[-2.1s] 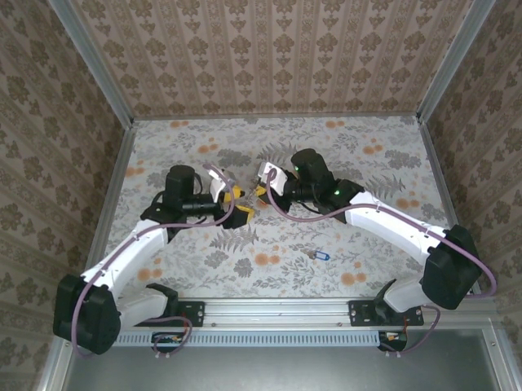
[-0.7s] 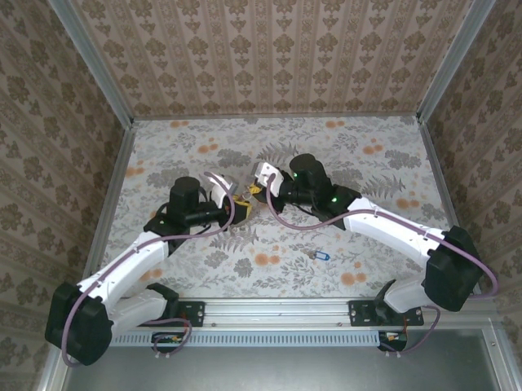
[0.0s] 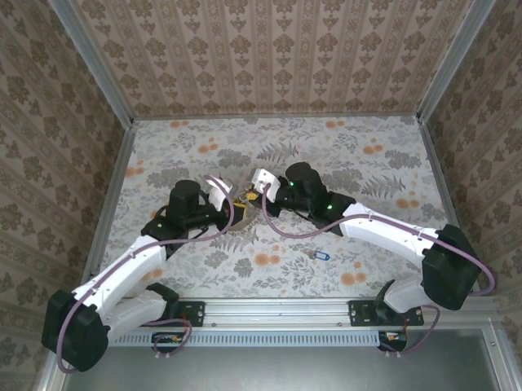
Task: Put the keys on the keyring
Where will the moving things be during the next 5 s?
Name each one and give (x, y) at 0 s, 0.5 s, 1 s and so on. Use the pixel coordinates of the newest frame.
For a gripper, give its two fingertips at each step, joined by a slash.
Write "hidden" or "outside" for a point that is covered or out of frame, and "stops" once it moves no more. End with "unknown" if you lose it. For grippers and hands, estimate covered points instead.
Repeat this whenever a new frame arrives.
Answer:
robot's right gripper: (248, 195)/(250, 190) (252, 196)/(256, 188) (252, 207)/(257, 197) (249, 203)/(251, 198) (249, 203)/(251, 198) (250, 201)/(250, 201) (253, 206)/(254, 203) (251, 207)/(253, 200) (248, 209)/(251, 201) (251, 206)/(252, 203) (249, 204)/(249, 203)

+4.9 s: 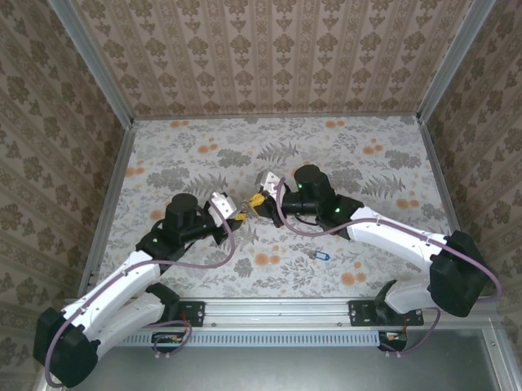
metal keyring plate with small rings: (244, 222) (243, 223) (243, 224) (242, 228) (241, 232) (244, 238) (245, 241) (245, 240) (244, 240) (246, 242) (249, 242)
key with red tag: (248, 204) (246, 207) (245, 209) (247, 213) (249, 218) (248, 223) (247, 226) stops
robot's left gripper: (243, 212)/(245, 215) (240, 211)/(241, 214) (241, 215)/(243, 217) (239, 208)/(248, 224) (235, 225)/(237, 232) (238, 224)/(240, 231) (241, 217)/(244, 226) (240, 222)/(242, 231) (243, 224)/(244, 230) (244, 229)/(244, 230) (247, 230)/(247, 230)
robot's right gripper: (249, 205)/(250, 204) (243, 204)/(244, 204) (246, 209)/(246, 208) (247, 214)/(247, 214) (251, 218)/(251, 217) (249, 225)/(249, 225) stops

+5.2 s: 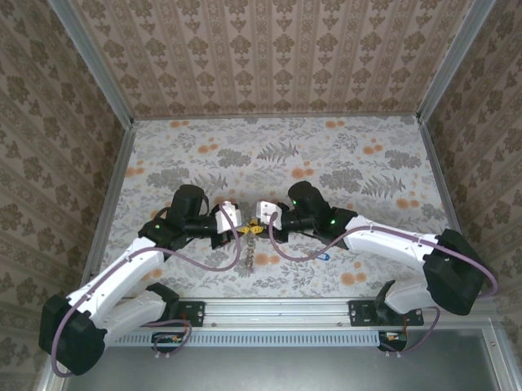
robot's right gripper: (251, 230)/(251, 225) (265, 227)/(266, 215) (260, 233)/(261, 218) (268, 227)/(268, 213) (260, 228)/(259, 217) (256, 229)/(256, 222) (255, 227)/(255, 226) (247, 223)/(247, 222) (247, 228)/(247, 227) (247, 229)/(247, 228) (250, 234)/(249, 223)

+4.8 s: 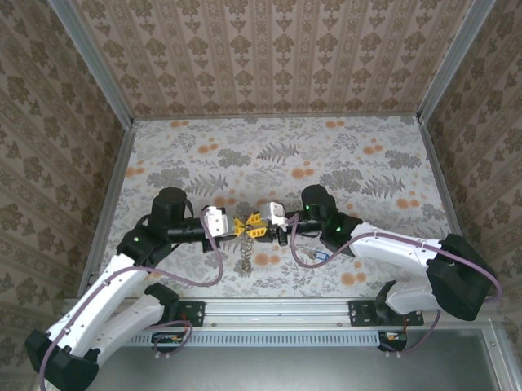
metal keyring plate with small rings: (246, 246) (240, 243) (240, 242) (242, 241) (245, 242) (248, 242) (247, 240) (243, 236) (239, 232) (245, 232) (251, 235)
key with red tag: (247, 227) (246, 227) (246, 227) (246, 226) (245, 226) (245, 226) (246, 224) (248, 221) (249, 218) (249, 216) (246, 220)
robot's right gripper: (246, 233)/(246, 226) (251, 231)/(251, 220) (246, 232)/(246, 223) (246, 227)/(246, 226) (245, 226)/(246, 225) (245, 226)/(245, 225) (245, 224)/(246, 224) (246, 227)/(247, 216) (285, 221)/(289, 201) (314, 214)/(324, 209) (315, 255)/(325, 252)

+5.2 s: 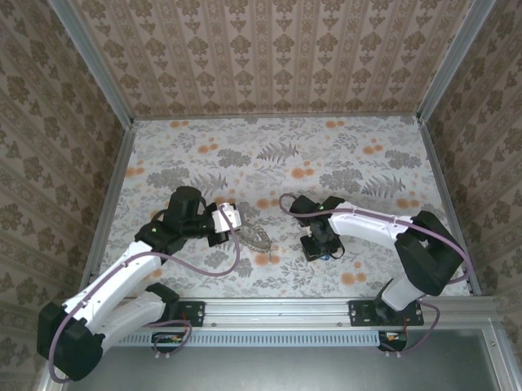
key with red tag: (244, 223) (248, 224) (249, 223) (252, 223) (259, 227) (261, 221) (259, 219) (257, 218) stops
key with blue tag: (319, 255) (319, 255) hidden hidden (285, 239) (264, 234) (258, 231) (257, 229) (257, 227) (261, 228) (264, 229)
robot's right gripper: (313, 257)/(323, 254) (309, 253)/(319, 249) (315, 254)/(317, 253) (315, 248)/(315, 248) (285, 237)/(285, 236) (263, 237)/(264, 236) (258, 233)/(258, 232) (254, 227)/(254, 227) (255, 223)/(255, 222) (260, 219)/(260, 219) (261, 222)/(261, 222)

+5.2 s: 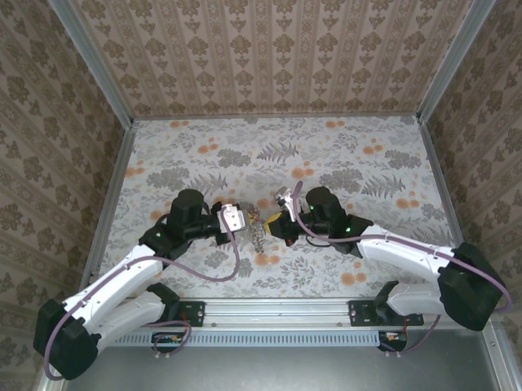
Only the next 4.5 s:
metal keyring plate with small rings: (256, 230) (257, 231) (258, 234) (259, 233) (260, 234) (262, 236) (264, 236) (267, 239) stops
key with red tag: (256, 214) (257, 215) (255, 217) (253, 218) (257, 219) (263, 220) (264, 221) stops
key with blue tag: (266, 229) hidden hidden hidden hidden (301, 251) stops
robot's left gripper: (251, 219)/(251, 219) (251, 220)/(251, 220) (251, 220)/(251, 220) (250, 219)/(250, 220) (251, 220)/(251, 220) (256, 220)/(256, 220) (259, 219)/(259, 219) (260, 220)/(260, 223) stops
robot's right gripper: (265, 225)/(265, 224) (287, 234)/(288, 233) (293, 251)/(293, 250) (295, 247)/(296, 242) (285, 228)/(287, 217) (266, 225)/(266, 214) (265, 224)/(265, 218) (266, 223)/(266, 223) stops

